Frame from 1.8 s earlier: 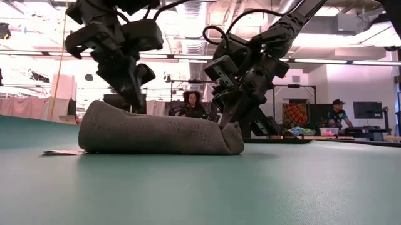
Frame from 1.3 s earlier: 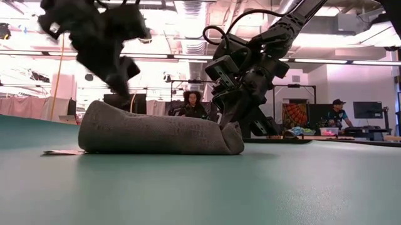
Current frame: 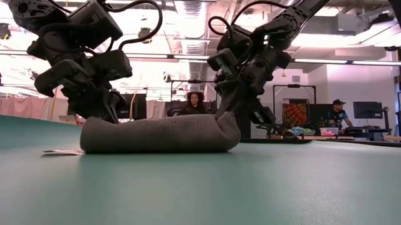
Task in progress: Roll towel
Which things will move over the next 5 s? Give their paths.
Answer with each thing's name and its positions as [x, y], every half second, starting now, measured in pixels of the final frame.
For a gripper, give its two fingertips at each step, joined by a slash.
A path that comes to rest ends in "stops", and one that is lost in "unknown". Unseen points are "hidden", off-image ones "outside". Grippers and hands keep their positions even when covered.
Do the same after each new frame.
robot's left gripper: [101, 148]/[101, 148] [103, 149]/[103, 149] [102, 150]/[102, 150] [104, 149]/[104, 149] [107, 146]/[107, 146] [147, 67]/[147, 67] [148, 80]/[148, 80] [130, 131]/[130, 131] [114, 131]/[114, 131] [134, 77]/[134, 77] [141, 107]/[141, 107]
robot's right gripper: [221, 122]/[226, 127] [234, 129]/[239, 134] [223, 80]/[226, 85] [187, 91]/[187, 92] [190, 134]/[191, 135] [196, 140]/[197, 141] [193, 138]/[194, 139] [193, 138]/[194, 140] [200, 144]/[201, 145] stops

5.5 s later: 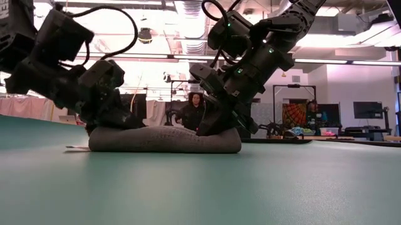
robot's left gripper: [141, 135]/[141, 135] [131, 148]/[131, 148] [129, 150]/[129, 150] [129, 150]/[129, 150] [130, 148]/[130, 148] [129, 150]/[129, 150] [132, 141]/[132, 141] [138, 96]/[138, 96] outside [99, 7]/[99, 7] [98, 13]/[98, 13]
robot's right gripper: [201, 145]/[203, 146] [205, 147]/[206, 148] [213, 120]/[216, 122] [166, 93]/[167, 94] [187, 133]/[188, 133] [192, 161]/[192, 161] [187, 139]/[188, 140] [188, 93]/[189, 94] outside outside [322, 18]/[321, 21]

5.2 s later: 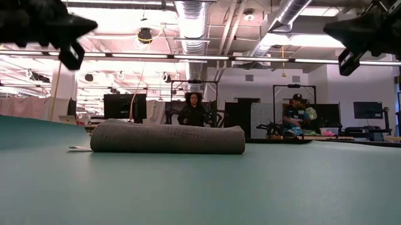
robot's left gripper: [95, 21]/[95, 21] [92, 31]/[92, 31] [88, 51]/[88, 51] [83, 58]/[83, 58] stops
robot's right gripper: [323, 28]/[321, 30] [321, 43]/[320, 45] [321, 56]/[320, 58] stops

